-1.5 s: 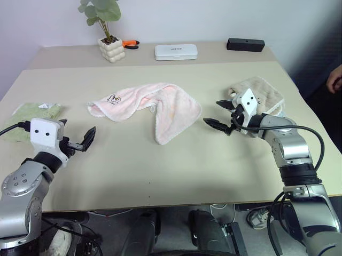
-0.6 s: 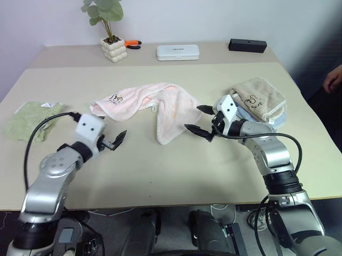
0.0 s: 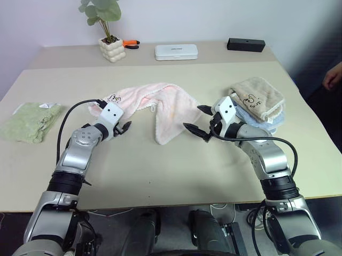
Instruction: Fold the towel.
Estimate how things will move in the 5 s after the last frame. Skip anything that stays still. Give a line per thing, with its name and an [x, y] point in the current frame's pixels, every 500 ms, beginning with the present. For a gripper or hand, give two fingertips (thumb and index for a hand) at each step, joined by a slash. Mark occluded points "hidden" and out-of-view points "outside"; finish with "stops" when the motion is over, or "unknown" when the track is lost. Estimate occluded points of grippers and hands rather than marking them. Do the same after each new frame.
pink towel: [152, 107] [151, 108] [149, 109] [139, 92] [126, 70] [132, 102] [139, 134] [142, 129] stops
left gripper: [112, 112]/[131, 121] [109, 115]/[121, 121] [106, 118]/[110, 120] [76, 94]/[80, 96] [38, 64]/[42, 65] [48, 104]/[52, 105] [61, 137]/[64, 138] [73, 119]/[76, 121] [44, 109]/[63, 111] [154, 127]/[166, 139] [150, 123]/[162, 134]
right gripper: [183, 124]/[197, 107] [185, 118]/[197, 104] [187, 111]/[198, 101] [199, 81]/[205, 74] [210, 46]/[213, 41] [208, 84]/[211, 81] [209, 116]/[212, 113] [206, 112]/[208, 109] [220, 105]/[233, 92] [211, 138]/[227, 137] [204, 124]/[205, 126]
human hand: [331, 85]/[329, 90] [325, 83]/[322, 89] [319, 82]/[316, 87] [316, 80]/[314, 85] [315, 78]/[312, 84] [321, 80]/[319, 85] [331, 84]/[329, 88] [337, 73]/[332, 75] outside outside outside

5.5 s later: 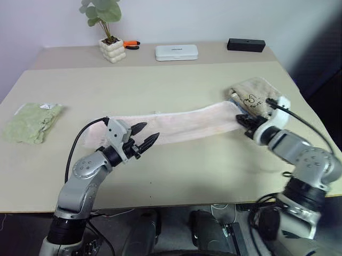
pink towel: [165, 127] [167, 131] [158, 131] [153, 132] [153, 133] [153, 133] [147, 130] [130, 126] [149, 129] [152, 130] [152, 131]
left gripper: [147, 123]/[160, 133] [142, 120]/[155, 129] [140, 119]/[153, 128] [136, 118]/[149, 126] [124, 131]/[139, 134] [105, 149]/[119, 142] [100, 127]/[102, 126] [84, 114]/[87, 113] [154, 126]/[157, 126] [147, 111]/[154, 116] [132, 109]/[136, 111]
right gripper: [236, 116]/[238, 118] [218, 118]/[222, 117] [186, 126]/[193, 117] [182, 122]/[186, 118] [173, 132]/[178, 122] [159, 133]/[167, 107] [155, 149]/[161, 121] [160, 150]/[167, 123] [165, 151]/[172, 125] [177, 139]/[183, 119] [176, 127]/[181, 115]

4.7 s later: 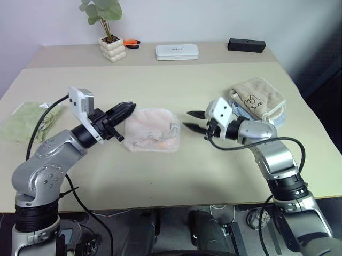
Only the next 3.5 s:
pink towel: [152, 130] [153, 131] [153, 132] [156, 132] [154, 123] [69, 124] [18, 126] [16, 131]
left gripper: [133, 102]/[136, 105] [132, 113]/[135, 115] [129, 125]/[133, 125] [132, 134]/[136, 131] [141, 125]/[143, 123] [62, 130]/[63, 129] [15, 134]/[14, 132] outside
right gripper: [182, 123]/[186, 113] [171, 129]/[177, 117] [163, 136]/[170, 120] [163, 146]/[170, 119] [160, 150]/[167, 122] [161, 152]/[167, 125] [163, 153]/[168, 126] [165, 153]/[170, 126]

